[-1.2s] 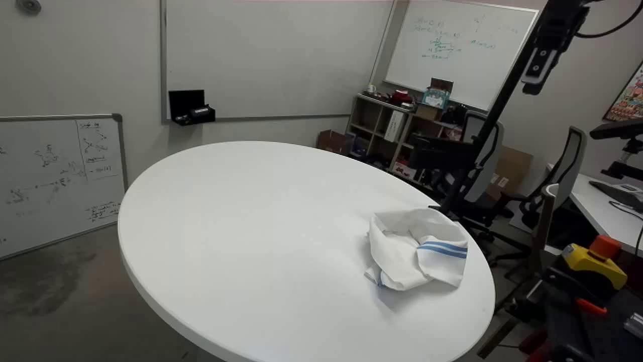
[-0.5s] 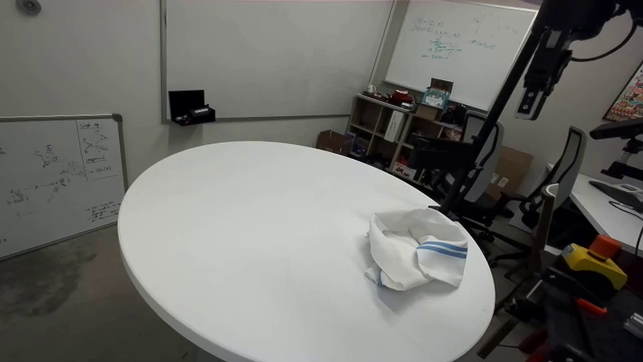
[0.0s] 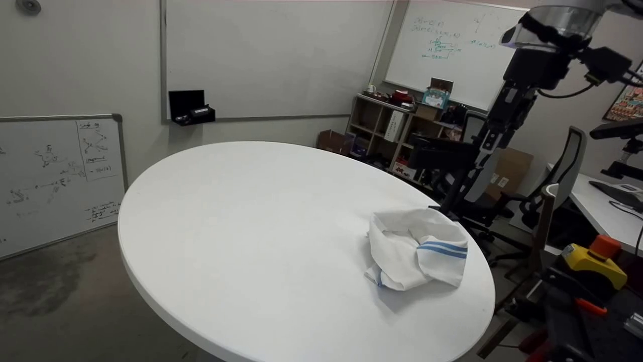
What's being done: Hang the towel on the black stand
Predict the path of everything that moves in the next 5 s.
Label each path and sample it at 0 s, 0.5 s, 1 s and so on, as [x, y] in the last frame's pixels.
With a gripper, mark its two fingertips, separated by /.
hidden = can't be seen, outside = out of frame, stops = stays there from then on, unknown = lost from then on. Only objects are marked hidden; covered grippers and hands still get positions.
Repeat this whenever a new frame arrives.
white towel with blue stripes: [417, 248] [417, 248] [417, 248] [417, 248] [417, 248] [417, 247] [418, 245] [428, 234] [446, 208] [468, 155] [485, 113]
gripper: [498, 147]/[485, 153] [485, 176]/[471, 184] [472, 191]/[460, 206] [453, 200]/[441, 218] [444, 214]/[433, 232] [442, 229]/[439, 235] [440, 220]/[439, 221] [449, 199]/[449, 199] [476, 148]/[476, 148] [512, 73]/[512, 73] [538, 26]/[537, 25]

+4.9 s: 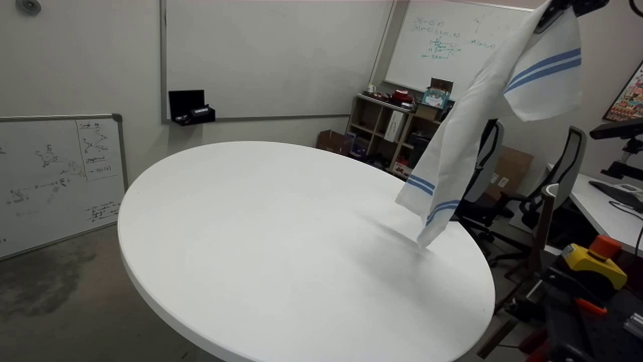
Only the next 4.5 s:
white towel with blue stripes: [483, 118] [487, 102] [474, 119] [460, 133] [449, 145] [441, 155] [433, 174] [428, 185] stops
gripper: [534, 33]/[534, 32] [537, 19]/[536, 18] [513, 46]/[512, 45] [486, 64]/[485, 64] [464, 70]/[463, 70] [445, 86]/[443, 85] [446, 96]/[427, 93] [453, 93]/[422, 88] [450, 80]/[419, 73] [453, 60]/[423, 46]

